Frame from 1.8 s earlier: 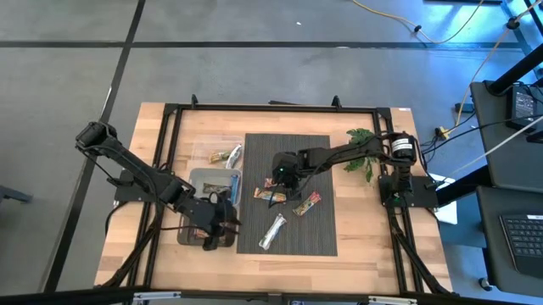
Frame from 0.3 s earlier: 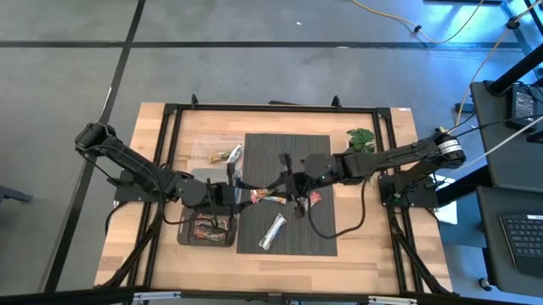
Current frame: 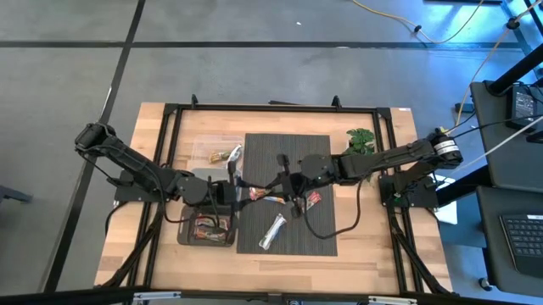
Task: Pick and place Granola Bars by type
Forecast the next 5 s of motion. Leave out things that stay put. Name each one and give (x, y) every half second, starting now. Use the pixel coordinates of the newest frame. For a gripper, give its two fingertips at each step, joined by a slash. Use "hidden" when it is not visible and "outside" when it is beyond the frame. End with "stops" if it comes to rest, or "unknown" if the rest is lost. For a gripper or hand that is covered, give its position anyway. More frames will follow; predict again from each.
red and teal granola bar: (260, 192) (260, 192) (258, 197) (228, 221) (214, 226) stops
orange and blue granola bar: (270, 196) (270, 196) (270, 196) (270, 196) (270, 196) (270, 196) (270, 196) (270, 196) (272, 194) (272, 176) (267, 177)
robot's left gripper: (264, 188)/(264, 196) (264, 190)/(264, 195) (258, 196)/(259, 199) (236, 216)/(236, 219) (214, 220)/(215, 223) (214, 221)/(215, 224) (214, 218)/(217, 226) (218, 217)/(220, 225) (243, 212)/(242, 222) (249, 192)/(250, 202) (257, 180)/(258, 189)
robot's right gripper: (263, 195)/(262, 191) (266, 196)/(265, 191) (292, 196)/(291, 184) (283, 200)/(281, 187) (280, 196)/(278, 184) (278, 200)/(277, 188) (279, 201)/(278, 189) (279, 200)/(278, 192) (281, 198)/(281, 192) (282, 178)/(282, 172) (275, 179)/(274, 172)

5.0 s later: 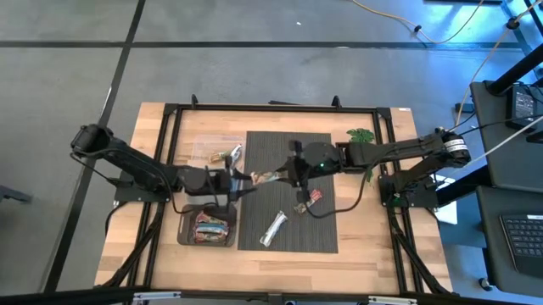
orange and blue granola bar: (267, 177) (264, 178) (260, 179) (257, 180) (255, 181) (252, 181) (251, 180) (250, 179) (239, 169) (227, 159) (221, 158)
robot's left gripper: (257, 180)/(258, 189) (258, 179)/(258, 188) (257, 174)/(258, 183) (257, 176)/(258, 186) (257, 174)/(258, 188) (257, 173)/(258, 185) (258, 177)/(258, 182) (258, 176)/(258, 180) (251, 162)/(252, 166) (231, 150)/(232, 153) (222, 151)/(224, 153)
robot's right gripper: (275, 179)/(274, 172) (261, 183)/(260, 176) (259, 185)/(258, 178) (259, 187)/(258, 180) (258, 187)/(257, 180) (254, 187)/(253, 180) (255, 187)/(254, 180) (261, 189)/(259, 181) (283, 194)/(281, 179) (292, 195)/(290, 180) (294, 195)/(293, 180)

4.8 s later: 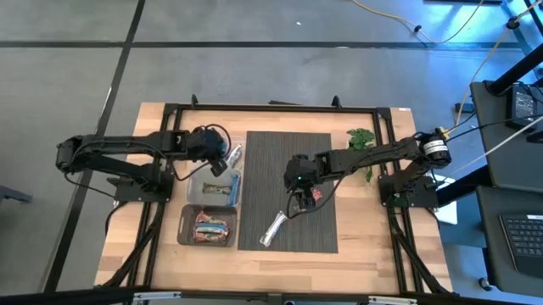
white granola bar: (273, 229) (273, 229) (273, 229) (273, 229) (273, 229) (273, 229) (273, 229) (273, 228) (272, 216) (272, 190) (272, 165)
robot's left gripper: (222, 151)/(224, 153) (223, 154)/(224, 157) (222, 153)/(223, 156) (222, 155)/(224, 159) (232, 154)/(234, 161) (245, 169)/(246, 178) (244, 177)/(245, 185) (244, 177)/(245, 185) (244, 177)/(245, 185) (249, 172)/(250, 181) (266, 161)/(267, 171)
robot's right gripper: (292, 195)/(290, 180) (294, 195)/(293, 180) (294, 195)/(293, 180) (294, 195)/(293, 180) (289, 208)/(283, 194) (281, 229)/(271, 217) (279, 231)/(271, 218) (278, 227)/(274, 221) (277, 224)/(275, 221) (281, 185)/(279, 180) (277, 166)/(276, 161)

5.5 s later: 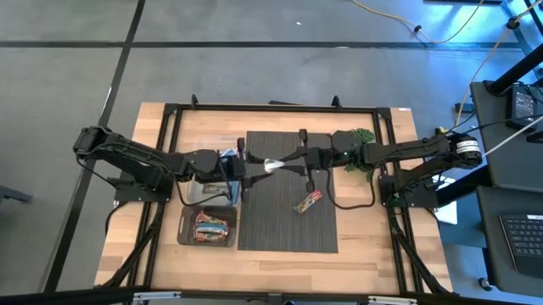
white granola bar: (274, 165) (275, 165) (274, 166) (273, 166) (263, 164) (241, 159) (232, 158) (227, 160) stops
robot's left gripper: (273, 163)/(274, 173) (272, 159)/(273, 169) (275, 160)/(276, 169) (275, 161)/(276, 168) (271, 157)/(272, 164) (242, 146)/(244, 151) (228, 146)/(230, 151) (227, 154)/(229, 158) (228, 153)/(229, 159) (228, 152)/(231, 161) (234, 157)/(236, 166)
robot's right gripper: (277, 166)/(277, 161) (277, 167)/(277, 162) (272, 169)/(272, 164) (273, 170)/(272, 165) (278, 179)/(276, 168) (294, 183)/(293, 172) (296, 184)/(295, 173) (304, 186)/(303, 176) (315, 196)/(313, 186) (313, 203)/(309, 193) (311, 206)/(308, 196)

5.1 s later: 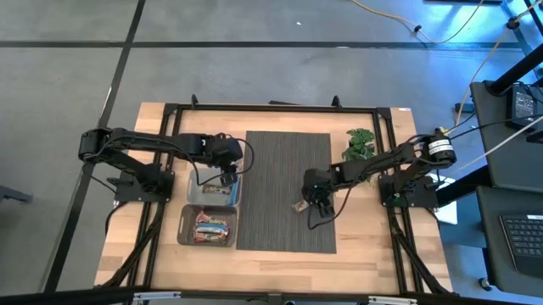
pink and tan granola bar: (306, 202) (307, 202) (298, 191) (279, 174) (274, 178) (272, 177) (271, 175) stops
robot's left gripper: (234, 158)/(236, 167) (235, 158)/(238, 167) (258, 162)/(259, 172) (271, 166)/(271, 177) (271, 165)/(271, 177) (272, 170)/(270, 184) (272, 170)/(270, 184) (273, 167)/(271, 182) (273, 163)/(273, 176) stops
robot's right gripper: (311, 206)/(308, 196) (310, 203)/(308, 198) (303, 192)/(302, 186) (281, 173)/(281, 166) (275, 180)/(275, 173) (273, 179)/(273, 173) (273, 177)/(273, 171) (273, 174)/(273, 168) (273, 173)/(273, 166) (273, 173)/(273, 166) (274, 182)/(273, 169)

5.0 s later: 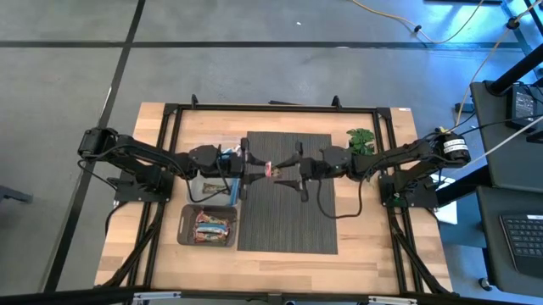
pink and tan granola bar: (272, 171) (271, 172) (251, 194) (231, 217) (219, 223) stops
robot's left gripper: (273, 166)/(273, 172) (271, 166)/(271, 173) (242, 186)/(242, 192) (223, 212)/(223, 217) (223, 220)/(222, 226) (223, 218)/(223, 225) (231, 204)/(231, 215) (231, 170)/(231, 182) (222, 149)/(224, 159) (214, 137)/(217, 145) (211, 139)/(214, 148)
robot's right gripper: (274, 182)/(273, 169) (283, 175)/(284, 157) (288, 176)/(290, 159) (290, 177)/(292, 160) (291, 178)/(293, 160) (291, 178)/(293, 161) (292, 178)/(293, 161) (297, 186)/(295, 169) (313, 173)/(314, 156) (330, 168)/(332, 152) (334, 167)/(337, 152)

